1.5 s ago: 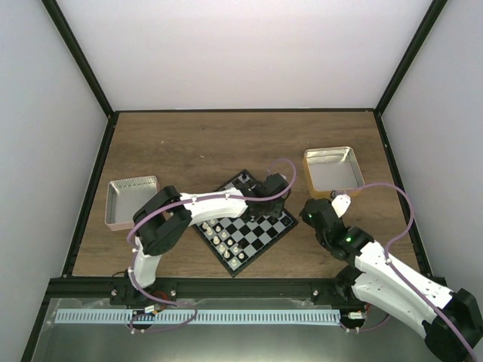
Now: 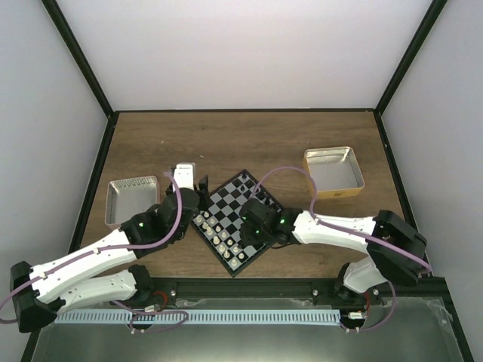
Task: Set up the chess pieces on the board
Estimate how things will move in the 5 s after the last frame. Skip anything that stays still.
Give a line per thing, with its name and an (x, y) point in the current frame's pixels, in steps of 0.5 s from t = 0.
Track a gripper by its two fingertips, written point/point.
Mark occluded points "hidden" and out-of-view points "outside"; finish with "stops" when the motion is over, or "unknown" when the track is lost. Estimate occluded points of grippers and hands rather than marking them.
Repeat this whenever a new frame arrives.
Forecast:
left gripper: (195, 186)/(207, 176) (197, 187)/(209, 177) (199, 187)/(211, 179) (202, 187)/(212, 180) (204, 188)/(214, 181) (216, 194)/(223, 191) (238, 205)/(242, 207) (250, 211)/(251, 216) (246, 207)/(247, 212) (262, 209)/(262, 218) (280, 226)/(279, 236)
right gripper: (243, 243)/(248, 236) (242, 245)/(246, 237) (241, 245)/(245, 237) (242, 244)/(246, 236) (243, 243)/(246, 235) (246, 236)/(248, 230) (250, 225)/(252, 220) (253, 219)/(254, 215) (263, 226)/(265, 217) (293, 217)/(298, 208) (301, 215)/(307, 207)

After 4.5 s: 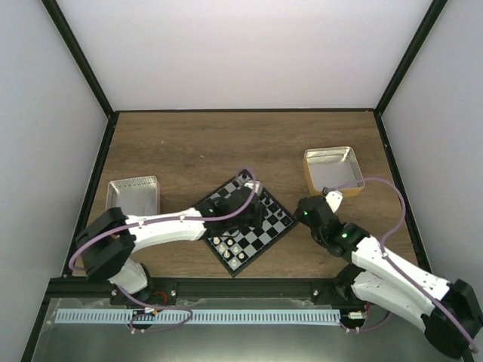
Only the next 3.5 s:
left gripper: (264, 210)/(263, 219) (281, 228)/(280, 237) (285, 228)/(282, 238) (283, 228)/(281, 237) (282, 228)/(280, 237) (263, 205)/(259, 217) (196, 189)/(200, 206) (124, 182)/(155, 178)
right gripper: (296, 216)/(300, 207) (302, 215)/(307, 207) (301, 215)/(306, 207) (301, 216)/(307, 207) (302, 216)/(307, 207) (298, 213)/(300, 200) (317, 202)/(321, 184) (346, 183)/(374, 189)

